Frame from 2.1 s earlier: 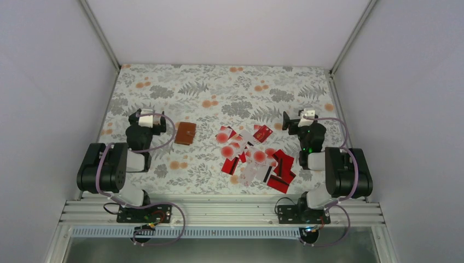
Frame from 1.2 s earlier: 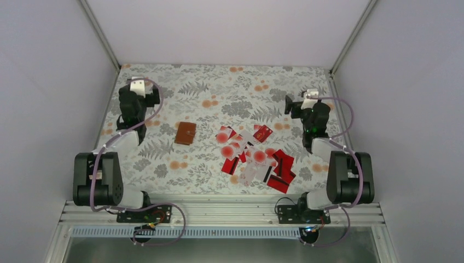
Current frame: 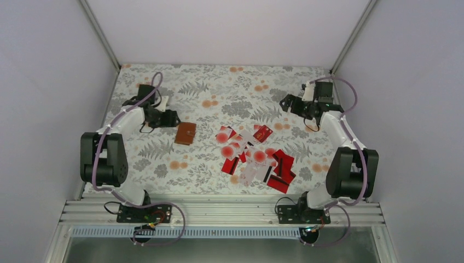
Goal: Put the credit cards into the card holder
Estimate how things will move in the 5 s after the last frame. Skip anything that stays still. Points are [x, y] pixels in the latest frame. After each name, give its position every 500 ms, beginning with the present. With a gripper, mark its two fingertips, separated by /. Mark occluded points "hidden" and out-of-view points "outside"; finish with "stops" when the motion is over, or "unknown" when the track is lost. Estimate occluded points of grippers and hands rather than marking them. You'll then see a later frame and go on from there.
brown leather card holder: [186, 133] [186, 133] [186, 133] [188, 131] [192, 133] [200, 127] [208, 115] [215, 103] stops
robot's left gripper: [167, 123]/[180, 122] [172, 136]/[183, 137] [173, 140]/[181, 140] [177, 138]/[181, 138] [182, 140]/[184, 140] [188, 138]/[189, 138] [196, 124]/[197, 124] [202, 112]/[202, 112] [201, 108]/[203, 109] [202, 103]/[205, 106] [211, 104]/[211, 104]
robot's right gripper: [280, 102]/[298, 108] [284, 101]/[303, 106] [308, 81]/[330, 91] [300, 87]/[322, 95] [282, 104]/[298, 112] [251, 117]/[264, 125] [233, 115]/[241, 122] [216, 102]/[220, 107] [213, 94]/[214, 94] [214, 98]/[214, 98] [211, 97]/[211, 98]

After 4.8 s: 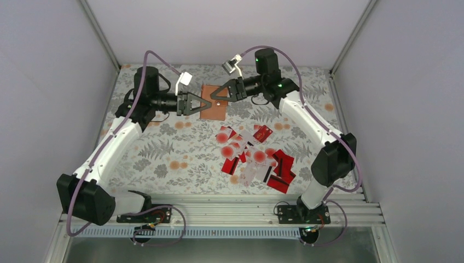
brown leather card holder: [214, 102] [208, 99] [212, 99] [219, 100] [217, 102] [217, 104] [218, 104] [223, 107] [220, 108] stops
robot's left gripper: [210, 104]/[210, 105] [205, 101]/[206, 101] [209, 101]/[211, 101] [217, 102]/[218, 102] [216, 104]/[217, 104] [217, 106]/[219, 106] [219, 106]/[221, 106] [222, 110]/[223, 110] [217, 110]/[219, 110] stops
robot's right gripper: [211, 97]/[211, 98] [213, 91]/[222, 93] [217, 95]/[229, 97] [219, 96]/[226, 98] [220, 101]/[225, 103] [222, 103]/[224, 104] [223, 104]/[224, 105] [231, 110]/[232, 111] [243, 124]/[253, 127] [231, 110]/[239, 111] [223, 106]/[230, 107]

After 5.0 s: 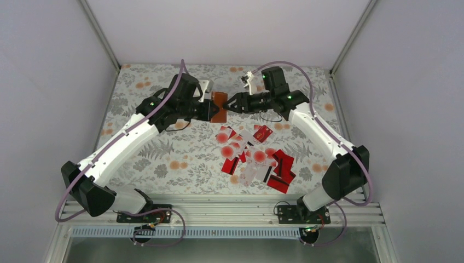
brown leather card holder: [218, 107] [220, 105] [221, 105] [222, 106] [218, 116] [204, 134] [198, 141] [199, 152] [214, 151] stops
robot's left gripper: [216, 109]/[218, 109] [217, 108]/[219, 108] [219, 107]/[221, 107] [220, 108]/[221, 109] [214, 119]/[219, 120] [187, 144]/[205, 144] [176, 144]/[193, 143] [170, 144]/[185, 143] [184, 144]/[197, 144] [206, 135]/[224, 138] [203, 140]/[217, 144]
robot's right gripper: [223, 106]/[230, 107] [228, 110]/[232, 110] [227, 109]/[230, 109] [228, 110]/[230, 110] [228, 118]/[229, 118] [216, 141]/[217, 141] [204, 138]/[205, 138] [218, 152]/[218, 152] [228, 155]/[228, 155] stops

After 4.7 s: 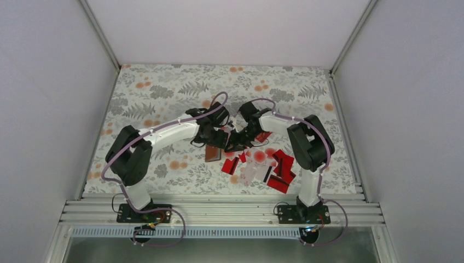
brown leather card holder: [213, 150] [210, 150] [207, 150] [208, 150] [210, 151] [211, 152] [211, 152] [208, 152] [206, 153] stops
robot's left gripper: [206, 140]/[224, 144] [199, 143]/[207, 145] [196, 146]/[196, 146] [198, 144]/[198, 144] [201, 145]/[201, 145] [201, 147]/[202, 147] [202, 143]/[207, 143] [206, 143]/[214, 144] [207, 147]/[214, 148] [206, 152]/[213, 153] [195, 151]/[202, 152]
robot's right gripper: [225, 151]/[226, 152] [226, 152]/[227, 152] [226, 153]/[228, 153] [224, 142]/[231, 143] [219, 144]/[221, 145] [213, 152]/[214, 152] [206, 150]/[207, 150] [203, 150]/[205, 151] [198, 148]/[202, 149] stops

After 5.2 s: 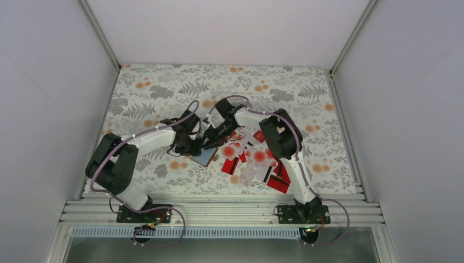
brown leather card holder: [202, 153] [202, 153] [201, 151] [199, 148] [199, 148] [200, 149] [190, 155] [185, 158] stops
robot's left gripper: [193, 153]/[200, 153] [192, 148]/[199, 148] [192, 148]/[199, 147] [193, 149]/[198, 148] [194, 150]/[199, 149] [194, 150]/[199, 149] [188, 157]/[193, 156] [188, 164]/[193, 162] [187, 163]/[195, 161] [187, 161]/[195, 159] [183, 153]/[191, 150]
robot's right gripper: [200, 148]/[205, 149] [203, 149]/[208, 150] [208, 150]/[214, 150] [207, 149]/[214, 150] [205, 157]/[212, 161] [201, 165]/[207, 168] [203, 157]/[208, 159] [200, 147]/[205, 149] [201, 139]/[207, 139] [196, 151]/[199, 152] [197, 153]/[200, 153]

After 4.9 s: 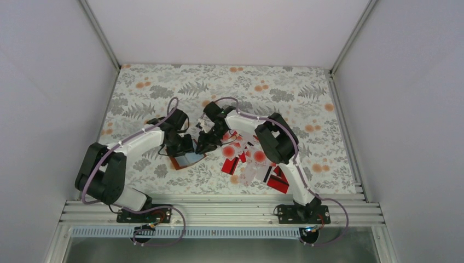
robot's left gripper: [185, 153]/[193, 151] [168, 158]/[183, 154] [163, 162]/[179, 156] [162, 147]/[178, 142] [172, 124]/[187, 123] [210, 129]/[222, 137] [221, 144]/[224, 146] [225, 145]/[226, 146] stops
robot's right gripper: [197, 153]/[200, 154] [197, 153]/[200, 153] [197, 153]/[200, 153] [195, 146]/[199, 146] [202, 136]/[209, 136] [243, 140]/[260, 144] [242, 139]/[256, 146] [240, 139]/[253, 145] [240, 138]/[252, 145] [238, 143]/[248, 150] [236, 145]/[245, 152]

